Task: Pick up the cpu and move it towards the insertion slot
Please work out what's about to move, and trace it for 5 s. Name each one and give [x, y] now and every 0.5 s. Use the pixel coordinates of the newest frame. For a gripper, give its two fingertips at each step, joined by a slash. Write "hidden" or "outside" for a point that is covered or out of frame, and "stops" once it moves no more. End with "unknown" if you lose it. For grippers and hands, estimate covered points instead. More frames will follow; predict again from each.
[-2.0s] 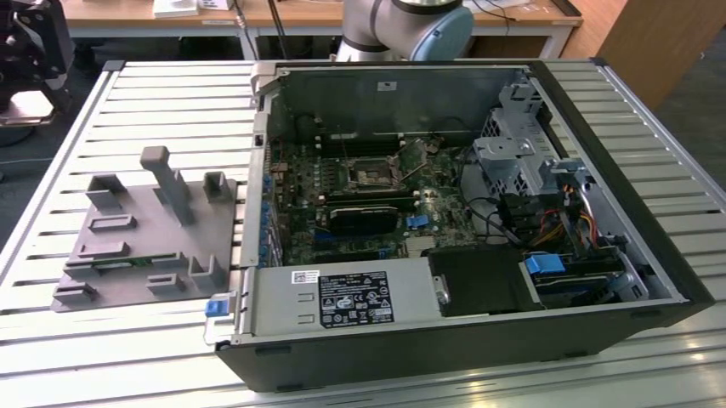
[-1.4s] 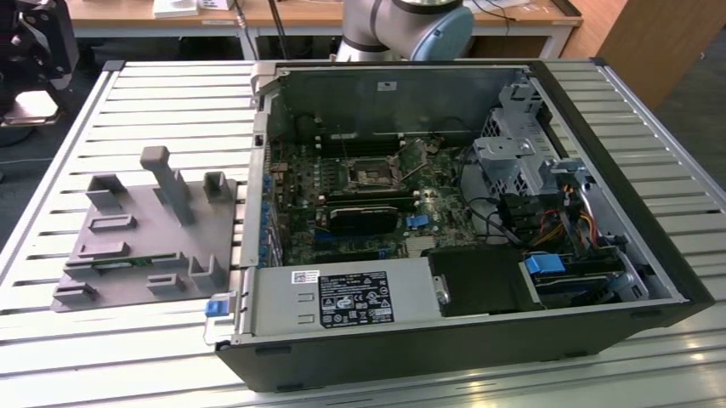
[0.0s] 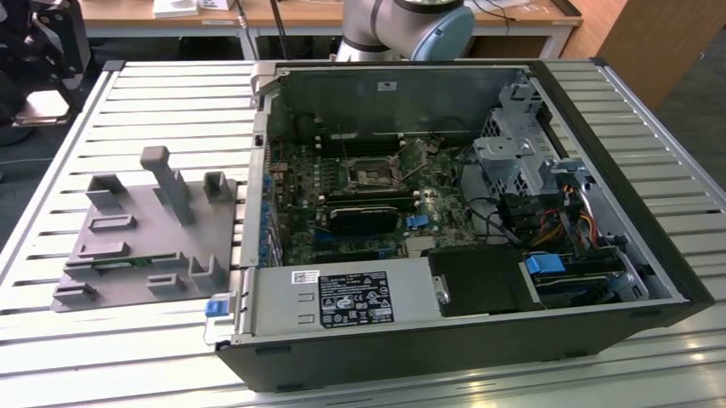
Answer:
square silver CPU: [42, 107] [46, 107] [50, 107] [53, 107] [57, 106] [60, 106] [64, 105] [67, 105] [71, 105] [75, 105] [79, 105]
gripper: [81, 121]/[30, 125] [84, 121]/[34, 125] [87, 121]/[37, 124] [91, 121]/[41, 124] [94, 121]/[44, 124] [98, 120]/[48, 124] [101, 120]/[51, 124] [104, 120]/[55, 124] [108, 120]/[58, 124] [111, 120]/[62, 123] [115, 120]/[65, 123]

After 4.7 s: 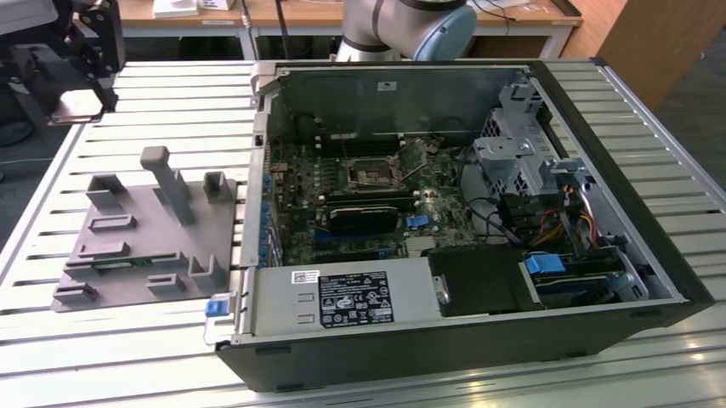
square silver CPU: [77, 105] [80, 105] [84, 105] [87, 105] [90, 105] [94, 105] [97, 105] [101, 105] [104, 105] [107, 104] [111, 104]
gripper: [113, 120]/[63, 123] [116, 120]/[67, 123] [119, 120]/[70, 123] [123, 119]/[74, 123] [126, 119]/[77, 123] [129, 119]/[81, 123] [133, 119]/[84, 123] [136, 119]/[87, 123] [139, 119]/[91, 122] [142, 119]/[94, 122] [145, 119]/[97, 122]

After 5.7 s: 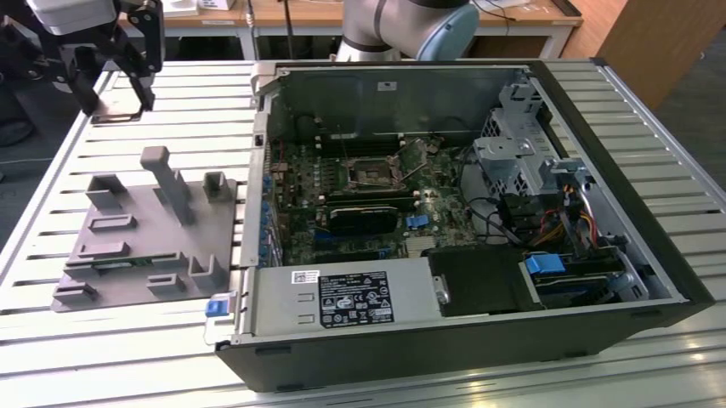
square silver CPU: [117, 104] [121, 104] [126, 104] [131, 104] [135, 104] [139, 104] [144, 103] [148, 103] [153, 103] [159, 103] [164, 103]
gripper: [150, 118]/[102, 122] [154, 118]/[106, 122] [159, 118]/[111, 122] [164, 118]/[116, 121] [168, 118]/[120, 121] [172, 118]/[125, 121] [177, 118]/[130, 121] [181, 117]/[134, 121] [185, 117]/[138, 121] [190, 117]/[143, 120] [195, 117]/[149, 120]

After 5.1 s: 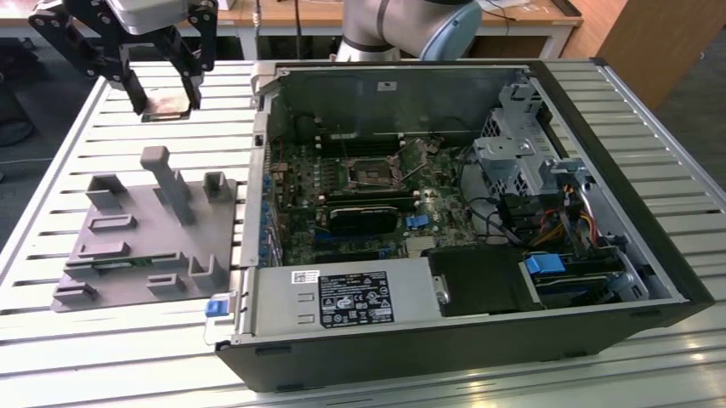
square silver CPU: [166, 103] [175, 103] [185, 102] [195, 102] [205, 102] [214, 101] [222, 101] [230, 101] [239, 101] [247, 100] [255, 100]
gripper: [197, 117]/[150, 120] [205, 116]/[159, 120] [215, 116]/[169, 119] [224, 116]/[179, 119] [233, 115]/[188, 119] [241, 115]/[196, 118] [250, 115]/[205, 118] [258, 115]/[213, 118] [266, 114]/[222, 118] [273, 114]/[229, 117] [281, 114]/[237, 117]

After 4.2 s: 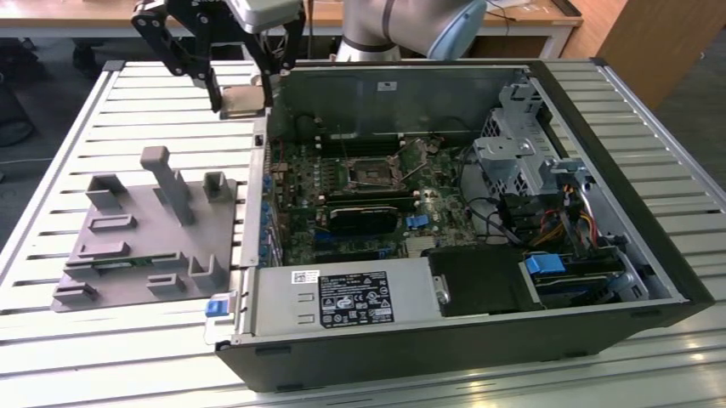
square silver CPU: [243, 101] [250, 100] [258, 100] [264, 100] [273, 99] [281, 99] [288, 99] [295, 99] [302, 98] [309, 98] [316, 97]
gripper: [269, 114]/[225, 117] [276, 114]/[233, 117] [283, 114]/[240, 117] [290, 113]/[247, 117] [299, 113]/[256, 116] [306, 113]/[263, 116] [312, 113]/[270, 116] [318, 112]/[276, 115] [324, 112]/[282, 115] [331, 112]/[289, 115] [339, 111]/[297, 114]

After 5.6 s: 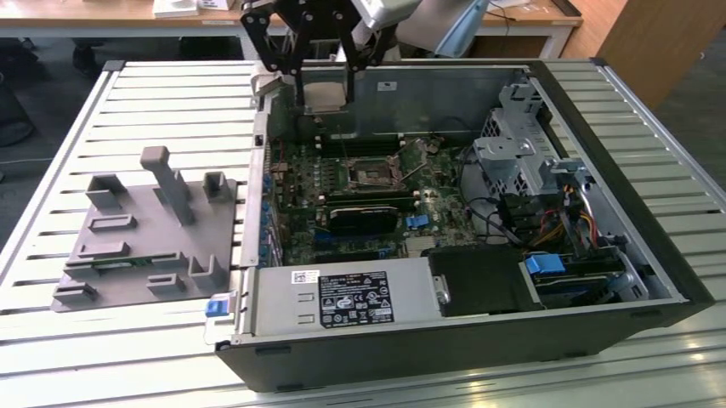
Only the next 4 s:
square silver CPU: [324, 96] [331, 95] [337, 94] [342, 93] [347, 92] [352, 92] [357, 91] [362, 89] [364, 88]
gripper: [346, 109]/[305, 112] [352, 108]/[311, 111] [358, 107]/[317, 110] [362, 106]/[322, 109] [367, 106]/[327, 109] [372, 105]/[332, 108] [377, 103]/[337, 106] [381, 101]/[342, 104] [383, 100]/[344, 103]

